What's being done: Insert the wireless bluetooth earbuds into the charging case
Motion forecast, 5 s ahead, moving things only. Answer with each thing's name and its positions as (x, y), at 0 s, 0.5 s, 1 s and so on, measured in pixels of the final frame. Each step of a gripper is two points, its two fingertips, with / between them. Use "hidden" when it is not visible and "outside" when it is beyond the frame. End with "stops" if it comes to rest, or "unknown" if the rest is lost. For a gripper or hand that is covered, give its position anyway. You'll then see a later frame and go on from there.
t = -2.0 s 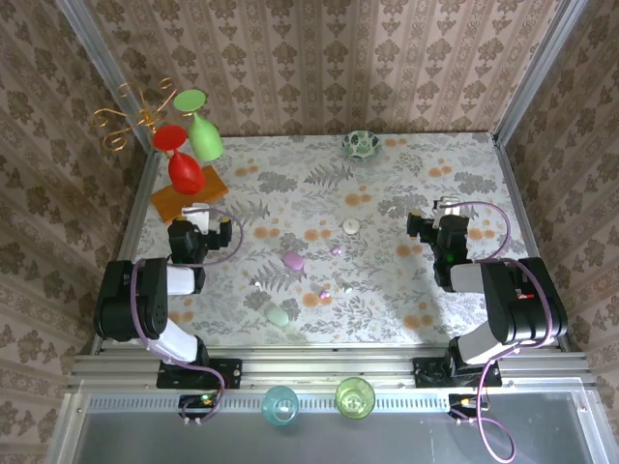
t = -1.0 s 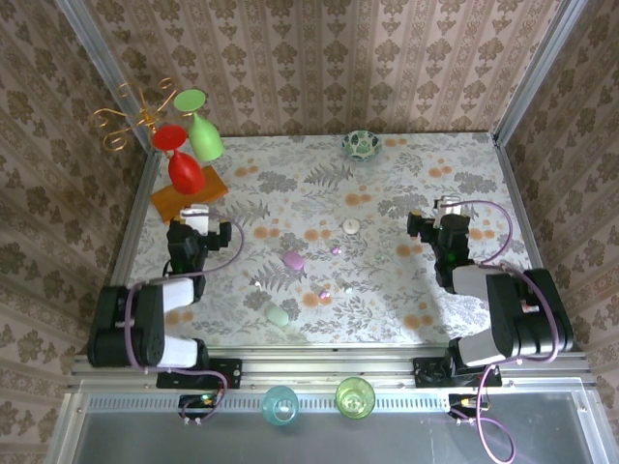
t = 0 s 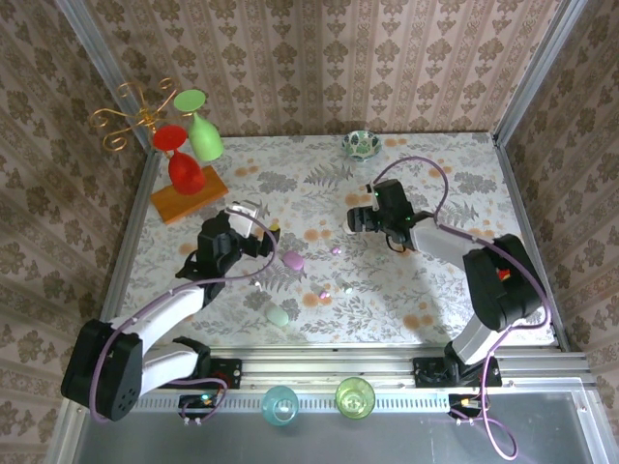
white round charging case: (351, 226) hidden hidden hidden hidden hidden (325, 230) (320, 224) (320, 223) (319, 215) (320, 207)
robot's left gripper: (242, 212)/(274, 225) (247, 215)/(278, 229) (248, 216)/(279, 229) (249, 217)/(280, 230) (249, 217)/(280, 229) (266, 200)/(295, 208) (292, 221)/(307, 220) (306, 225)/(316, 223) (315, 224)/(317, 224) (315, 215)/(317, 216) (317, 208)/(318, 211)
robot's right gripper: (354, 216)/(383, 211) (342, 225)/(363, 218) (344, 231)/(361, 225) (343, 228)/(358, 223) (344, 227)/(357, 223) (342, 228)/(353, 220) (323, 235)/(331, 223) (316, 232)/(323, 219) (315, 231)/(322, 218) (328, 222)/(335, 202) (329, 208)/(329, 202)

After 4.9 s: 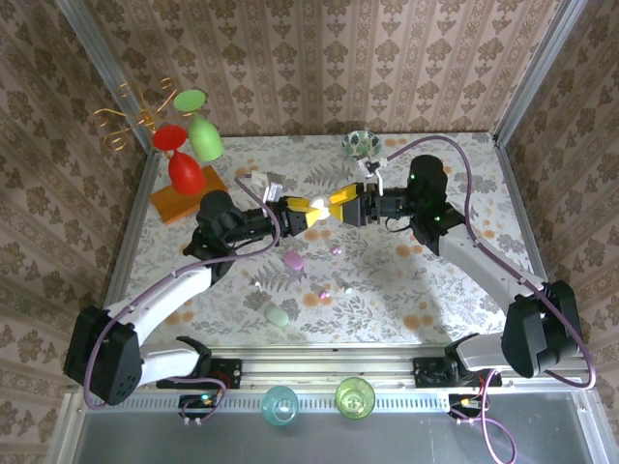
robot's left gripper: (317, 208)/(318, 211) (318, 208)/(319, 211) (317, 215)/(320, 226) (320, 221)/(323, 229) (322, 225)/(323, 229) (323, 226)/(323, 230) (323, 227)/(324, 232) (320, 222)/(322, 227) (322, 212)/(324, 217) (317, 214)/(319, 219) (319, 217)/(320, 222)
robot's right gripper: (329, 209)/(330, 200) (328, 206)/(328, 204) (330, 210)/(330, 208) (327, 219)/(327, 216) (325, 222)/(327, 212) (327, 215)/(331, 203) (326, 211)/(334, 197) (343, 203)/(354, 180) (388, 169)/(414, 183) (392, 194)/(408, 204) (392, 195)/(402, 201)

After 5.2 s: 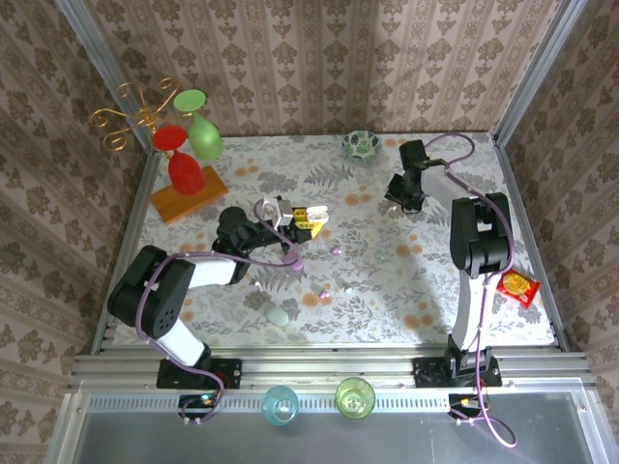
white earbud: (393, 209) (393, 209) hidden hidden hidden (368, 245) stops
robot's right gripper: (391, 198)/(400, 203) (390, 204)/(397, 208) (390, 207)/(395, 209) (364, 238)/(369, 239) (364, 239)/(378, 239) (365, 234)/(379, 236) (364, 239)/(375, 241) (364, 243)/(374, 244) stops

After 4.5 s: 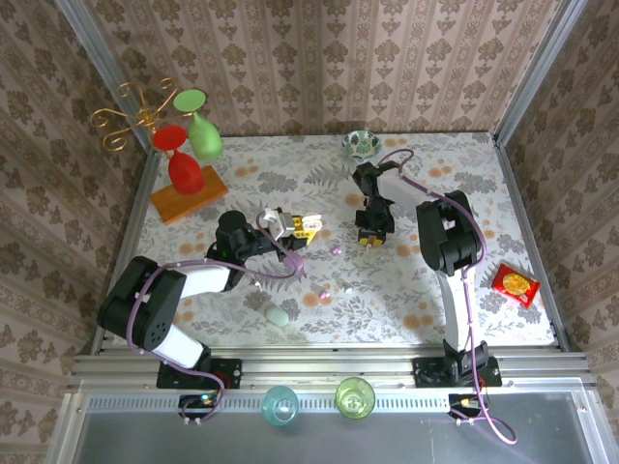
white round charging case: (311, 222) (311, 223) (311, 224) (311, 224) (315, 221) (318, 217) (318, 213) (319, 209) (318, 206) (317, 205) (303, 195)
white earbud: (368, 245) (368, 246) (368, 248) (368, 249) hidden hidden hidden (323, 206) (321, 204) hidden hidden
robot's left gripper: (312, 225)/(314, 230) (312, 225)/(314, 230) (312, 225)/(314, 230) (312, 227)/(314, 232) (315, 227)/(317, 232) (320, 219)/(322, 224) (322, 215)/(324, 219) (321, 212)/(324, 217) (321, 210)/(323, 214) (320, 209)/(323, 212) (315, 204)/(317, 208)
robot's right gripper: (365, 244)/(373, 245) (367, 244)/(372, 245) (363, 249)/(372, 250) (364, 248)/(370, 249) (356, 221)/(361, 222) (337, 202)/(341, 202) (324, 201)/(328, 201) (324, 203)/(327, 203) (323, 202)/(325, 201) (321, 203)/(328, 202) (323, 200)/(342, 197)

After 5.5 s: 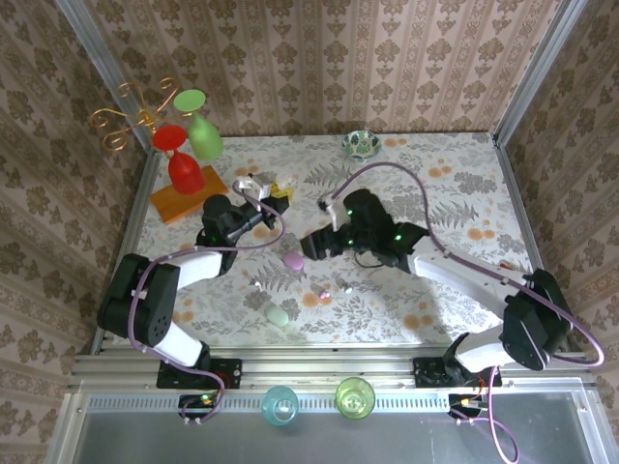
white round charging case: (285, 184) (282, 170) (279, 157) (280, 155) (281, 156) (284, 157) (285, 158) (286, 158) (286, 158) (280, 160) (276, 163)
white earbud: (258, 285) hidden hidden hidden hidden hidden hidden hidden hidden (341, 265) (341, 265)
robot's left gripper: (287, 186)/(291, 189) (284, 165)/(288, 168) (281, 163)/(286, 165) (282, 161)/(286, 164) (284, 162)/(288, 165) (287, 163)/(291, 166) (288, 163)/(292, 166) (288, 164)/(292, 167) (288, 163)/(292, 166) (285, 164)/(289, 167) (278, 168)/(282, 171)
robot's right gripper: (302, 242)/(321, 231) (269, 304)/(282, 282) (252, 290)/(261, 276) (255, 284)/(260, 277) (270, 284)/(274, 279) (315, 275)/(320, 270) (340, 262)/(350, 255) (332, 262)/(354, 253) (350, 266)/(370, 259) (341, 263)/(361, 256) (343, 260)/(355, 253)

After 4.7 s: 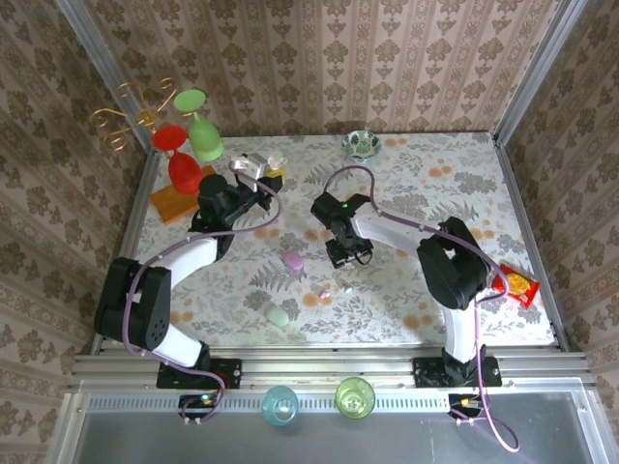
white round charging case: (277, 162) (276, 163) (276, 163) (280, 166) (292, 172) (304, 179) (312, 183) stops
white earbud: (341, 265) (341, 265) (341, 266) (341, 266) hidden hidden hidden (309, 181) (309, 182) hidden hidden
robot's left gripper: (279, 166)/(283, 169) (278, 168)/(282, 171) (277, 168)/(281, 171) (278, 168)/(282, 172) (287, 172)/(291, 175) (303, 180)/(306, 184) (315, 189)/(318, 194) stops
robot's right gripper: (342, 262)/(358, 255) (342, 261)/(354, 253) (344, 265)/(352, 258) (345, 264)/(350, 261) (350, 257)/(356, 253) (341, 218)/(346, 215) (324, 183)/(330, 180) (313, 181)/(318, 178) (314, 182)/(319, 179) (310, 187)/(320, 181) (323, 172)/(339, 165)

